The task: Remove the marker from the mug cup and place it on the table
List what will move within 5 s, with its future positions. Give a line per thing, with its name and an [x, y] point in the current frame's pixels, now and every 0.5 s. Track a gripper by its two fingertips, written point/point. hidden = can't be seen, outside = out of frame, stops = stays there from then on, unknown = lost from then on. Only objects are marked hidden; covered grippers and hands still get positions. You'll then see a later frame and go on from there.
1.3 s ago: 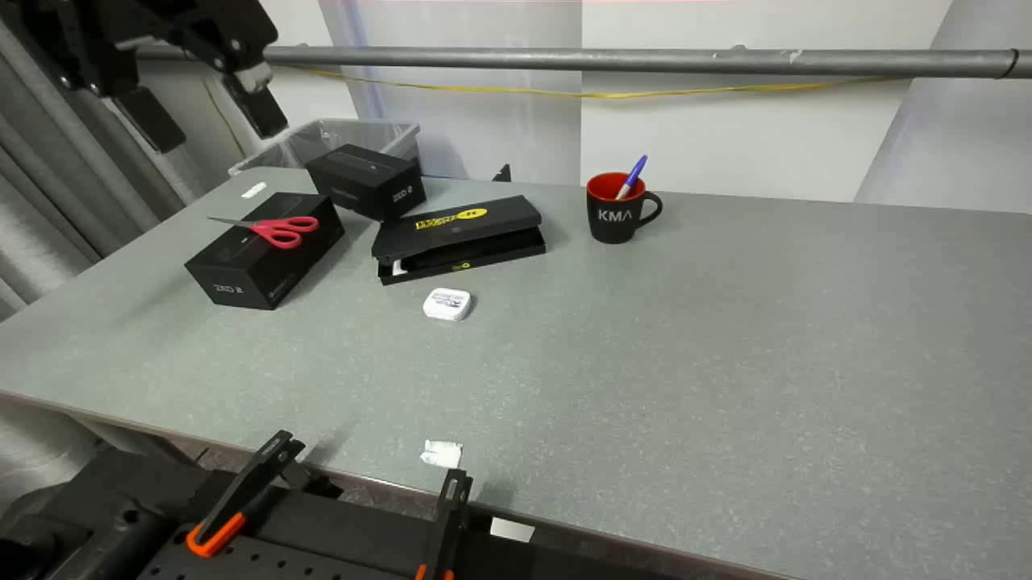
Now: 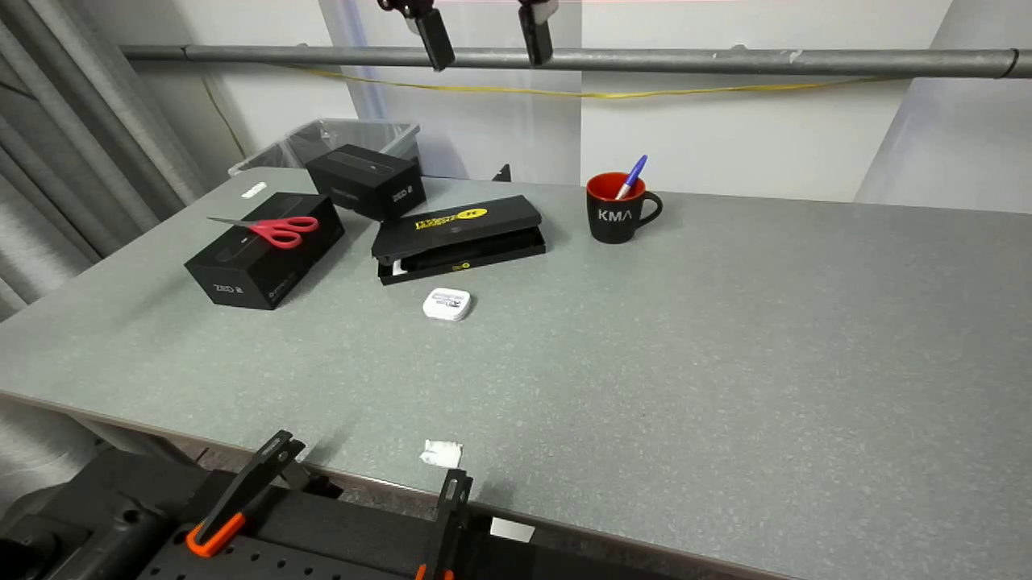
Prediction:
blue-capped marker: [624, 190] [624, 190] [624, 190] [624, 190] [624, 190] [624, 190] [624, 190] [624, 190] [623, 190] [625, 184] [634, 162]
gripper: [542, 58]/[451, 64] [545, 52]/[459, 56] [612, 62]/[549, 55] [633, 77]/[575, 68] [631, 104]/[577, 97] [645, 135]/[598, 131] [649, 149]/[605, 144] [658, 160]/[614, 152] [654, 169]/[623, 163] [646, 168]/[639, 167] [674, 110]/[667, 109]

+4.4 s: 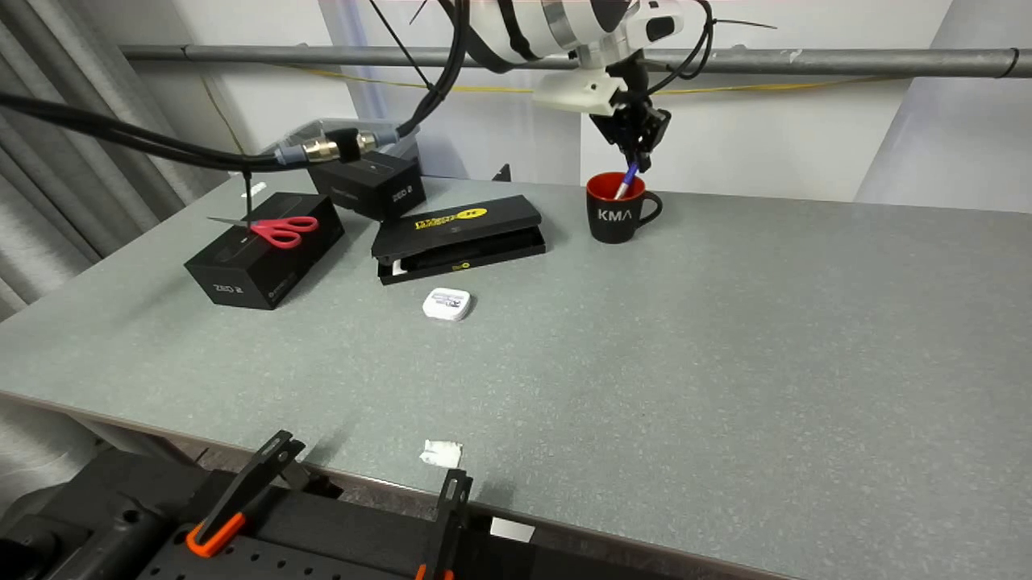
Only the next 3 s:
blue-capped marker: [622, 190] [638, 160] [610, 187] [578, 221] [542, 289] [537, 315] [552, 324]
gripper: [647, 169]/[637, 167] [664, 132]/[657, 131] [679, 72]/[670, 71] [605, 190]/[597, 189] [570, 263]/[562, 261] [573, 289]/[557, 284] [588, 282]/[546, 268]

